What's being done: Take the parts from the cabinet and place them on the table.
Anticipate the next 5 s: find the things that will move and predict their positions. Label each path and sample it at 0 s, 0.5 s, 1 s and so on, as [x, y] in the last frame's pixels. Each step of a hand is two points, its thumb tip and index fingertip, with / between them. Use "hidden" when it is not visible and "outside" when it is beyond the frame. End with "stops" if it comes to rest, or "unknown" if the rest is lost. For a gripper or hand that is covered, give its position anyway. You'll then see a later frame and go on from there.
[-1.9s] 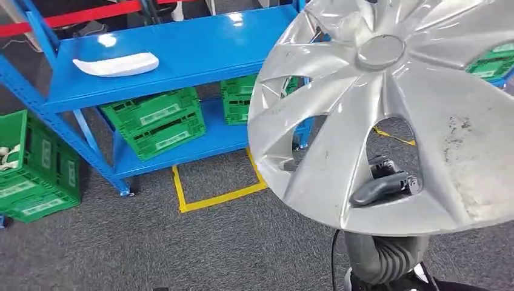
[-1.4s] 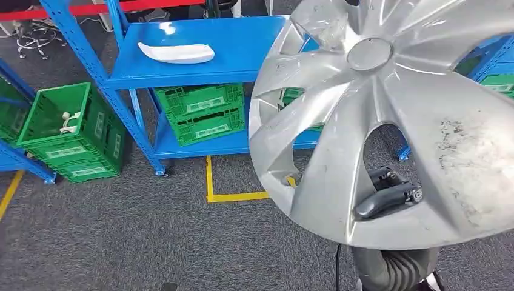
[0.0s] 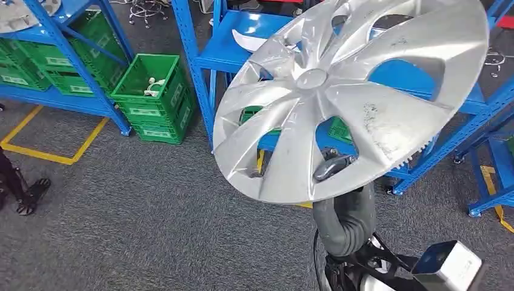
silver hubcap: [348, 93] [364, 93] [379, 93] [384, 94] [387, 98] [390, 102] [390, 106] [398, 107] [386, 101] [380, 100] [378, 102]
right robot hand: [316, 176]/[323, 142] [333, 173]/[340, 141] [349, 171]/[355, 139] [357, 173]/[362, 141] [361, 179]/[366, 146] [365, 184]/[370, 151] [367, 187]/[372, 154] [376, 189]/[381, 155] [360, 177]/[366, 146] [350, 173]/[356, 143] [346, 175]/[353, 144]

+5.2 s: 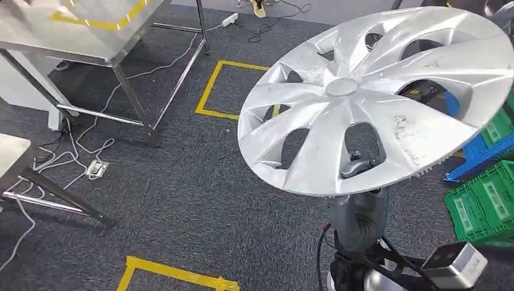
silver hubcap: [374, 101] [381, 106] [378, 103] [376, 103] [378, 104] [378, 105] [380, 104] [385, 102] stops
right robot hand: [342, 174]/[349, 143] [352, 179]/[358, 149] [346, 177]/[353, 147] [345, 178]/[351, 147] [345, 178]/[352, 148] [346, 180]/[353, 149] [350, 178]/[356, 148] [355, 175]/[361, 145] stops

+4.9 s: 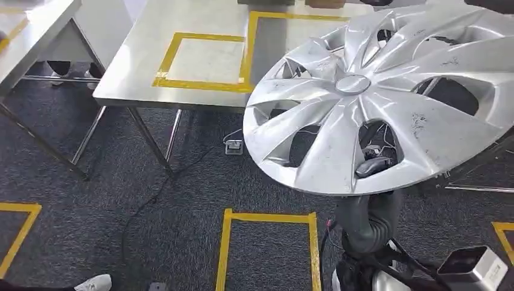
silver hubcap: [385, 98] [384, 99] [383, 101] [383, 101] [383, 101] [383, 102] [376, 101] [377, 101] [383, 101] [377, 103] [385, 110]
right robot hand: [357, 171]/[363, 141] [358, 173]/[363, 143] [358, 175]/[364, 144] [358, 175]/[364, 145] [358, 175]/[363, 145] [358, 176]/[364, 146] [350, 174]/[356, 144] [351, 174]/[357, 143] [357, 174]/[363, 143] [353, 174]/[359, 144] [367, 178]/[372, 148]

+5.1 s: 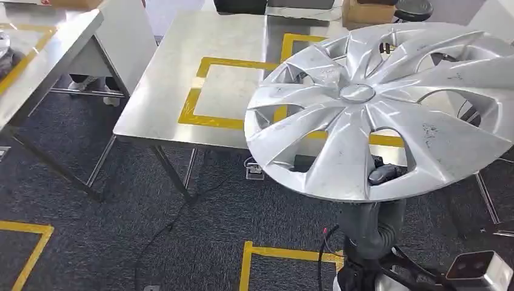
silver hubcap: [387, 111] [395, 107] [415, 99] [421, 100] [420, 99] [425, 98] [429, 94] [435, 68] [454, 48] [471, 44] [475, 71]
right robot hand: [370, 178]/[374, 149] [375, 174]/[379, 145] [391, 170]/[396, 139] [402, 172]/[407, 140] [402, 170]/[406, 138] [407, 172]/[411, 139] [410, 163]/[416, 133] [402, 117]/[418, 100] [406, 92]/[429, 77] [416, 95]/[442, 79] [440, 113]/[448, 98]

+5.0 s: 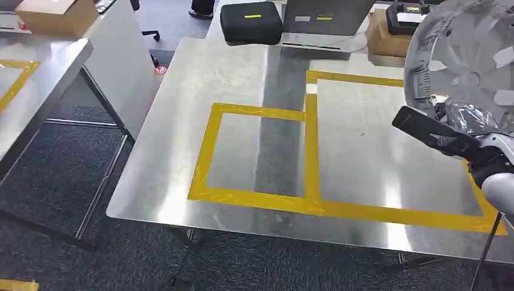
silver hubcap: [475, 71] [458, 100] [441, 109] [413, 122] [385, 135] [385, 136] [385, 137] [387, 139] [385, 137] [372, 122] [371, 105]
right robot hand: [440, 113]/[448, 98] [442, 142]/[434, 129] [426, 147]/[418, 135] [412, 143]/[402, 126] [399, 140]/[386, 117] [431, 152]/[404, 90] [462, 165]/[422, 62] [509, 230]/[455, 98] [500, 232]/[441, 110] [478, 215]/[421, 108] [464, 211]/[412, 115]

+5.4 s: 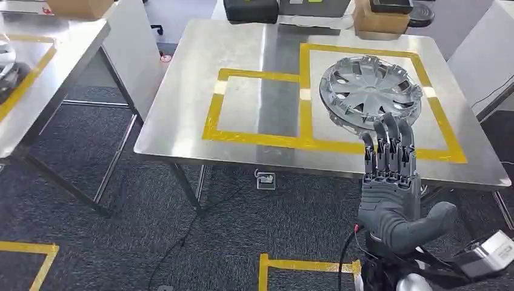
silver hubcap: [370, 92] [375, 85] [379, 78] [368, 70] [305, 54] [262, 47] [203, 50] [147, 57] [78, 79] [27, 112] [0, 133]
right robot hand: [453, 207]/[404, 121] [420, 237]/[383, 171] [388, 267]/[362, 220] [360, 290]/[344, 263] [354, 290]/[340, 272] [355, 290]/[342, 278] [352, 290]/[337, 275] [353, 290]/[338, 280] [348, 290]/[333, 279] stops

